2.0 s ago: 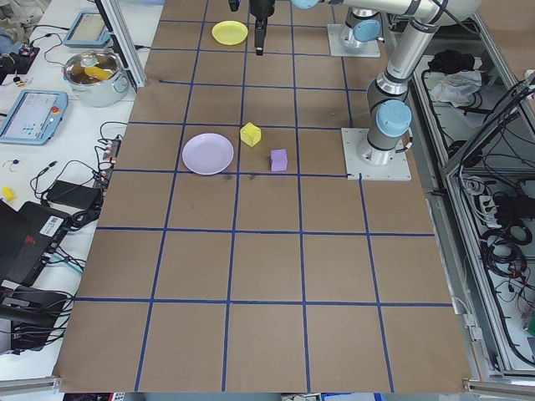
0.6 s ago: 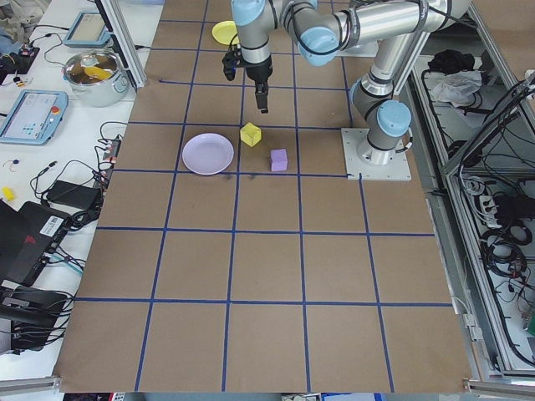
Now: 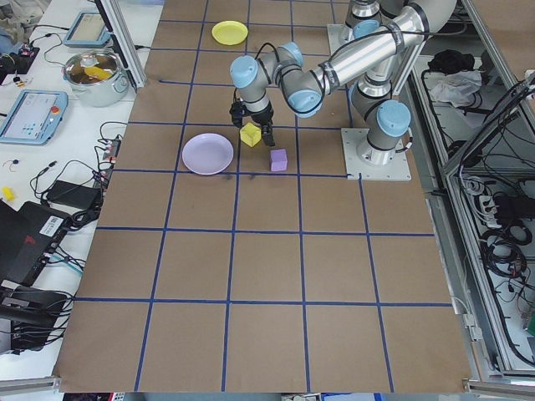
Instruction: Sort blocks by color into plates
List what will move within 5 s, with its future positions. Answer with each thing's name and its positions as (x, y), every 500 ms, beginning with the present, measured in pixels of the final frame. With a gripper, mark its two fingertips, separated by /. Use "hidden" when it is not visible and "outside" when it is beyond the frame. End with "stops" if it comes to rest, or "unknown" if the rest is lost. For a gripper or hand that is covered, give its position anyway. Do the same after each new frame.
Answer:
purple block: (279, 160) (279, 160) (279, 160) (274, 159) (263, 157) (252, 155) (217, 142) (210, 146) (203, 150) stops
robot's left gripper: (272, 145)/(270, 126) (271, 160)/(269, 142) (273, 165)/(271, 148) (277, 162)/(277, 159) (281, 162)/(281, 162) (253, 157)/(253, 156) (216, 144)/(216, 142) (204, 150)/(207, 139) (199, 153)/(204, 134) (200, 147)/(203, 129) (219, 122)/(216, 107)

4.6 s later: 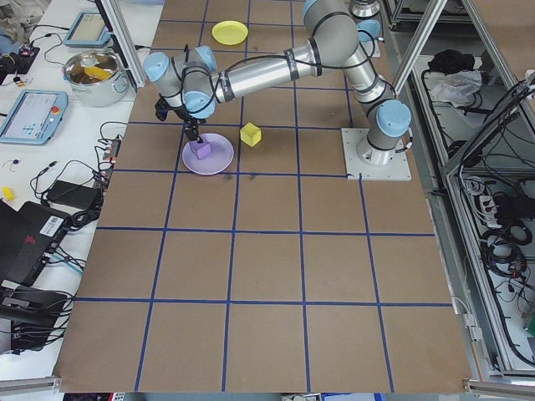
yellow block: (251, 134) (251, 134) (251, 134) (251, 134) (252, 131) (253, 128) (255, 125) (258, 105) (261, 81) (263, 73) (265, 70)
robot's left gripper: (201, 141)/(204, 124) (225, 123)/(221, 108) (243, 128)/(245, 112) (244, 130)/(253, 115) (250, 137)/(259, 126) (257, 135)/(257, 135) (259, 129)/(259, 129) (260, 101)/(260, 101) (266, 78)/(266, 78) (266, 68)/(266, 68) (268, 68)/(268, 68)

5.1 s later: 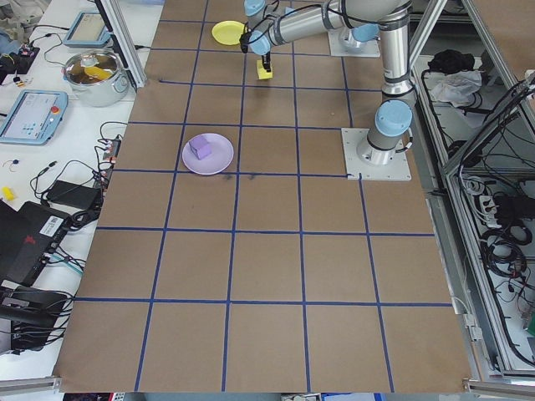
yellow block: (265, 69) (266, 70) (267, 71) (267, 72) (267, 72) (267, 72) (267, 72) (267, 72) (267, 72) (265, 69) (255, 60)
robot's left gripper: (269, 68)/(269, 68) (271, 74)/(273, 62) (265, 73)/(267, 60) (257, 73)/(259, 59) (248, 74)/(250, 58) (250, 48)/(252, 31) (237, 34)/(239, 17) (250, 32)/(252, 14) (257, 34)/(259, 16) stops
robot's right gripper: outside outside outside outside (246, 4)/outside (249, 28)/(253, 17) (251, 56)/(258, 44) (258, 68)/(265, 56) (266, 73)/(270, 64) (264, 73)/(264, 73) (257, 67)/(257, 67)

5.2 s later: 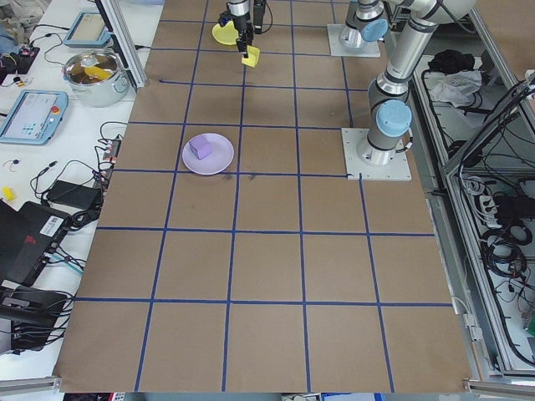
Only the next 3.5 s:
yellow block: (251, 56) (233, 26) (226, 14) (227, 21) (226, 23) stops
robot's right gripper: (249, 56)/(249, 56) (232, 26)/(232, 26) (224, 13)/(224, 13) (223, 23)/(225, 11) (223, 20)/(225, 8) (226, 3)/outside outside outside

